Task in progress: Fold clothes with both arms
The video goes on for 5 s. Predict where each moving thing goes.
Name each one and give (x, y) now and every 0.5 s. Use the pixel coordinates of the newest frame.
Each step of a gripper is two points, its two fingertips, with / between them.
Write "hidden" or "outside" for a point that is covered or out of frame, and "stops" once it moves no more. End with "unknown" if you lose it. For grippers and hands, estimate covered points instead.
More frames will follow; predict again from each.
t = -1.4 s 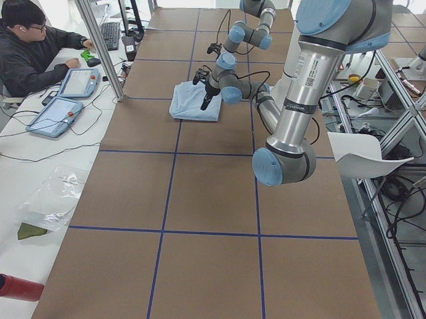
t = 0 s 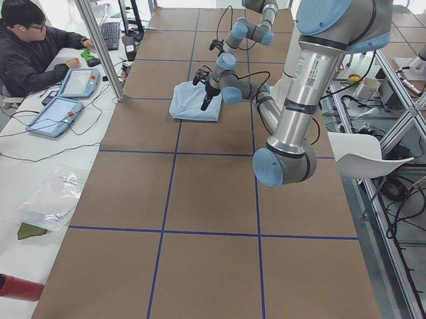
robot's left gripper: (202, 110)/(208, 98) (196, 113)/(204, 101) (174, 140)/(188, 130) (171, 187)/(186, 173) (172, 224)/(184, 202) (189, 234)/(197, 210) (199, 245)/(205, 220) (196, 241)/(203, 217) stops
robot's right gripper: (213, 77)/(217, 70) (201, 49)/(204, 42) (202, 17)/(200, 10) (215, 8)/(213, 2) (219, 7)/(217, 1) (221, 8)/(219, 2) (223, 9)/(222, 3) stops

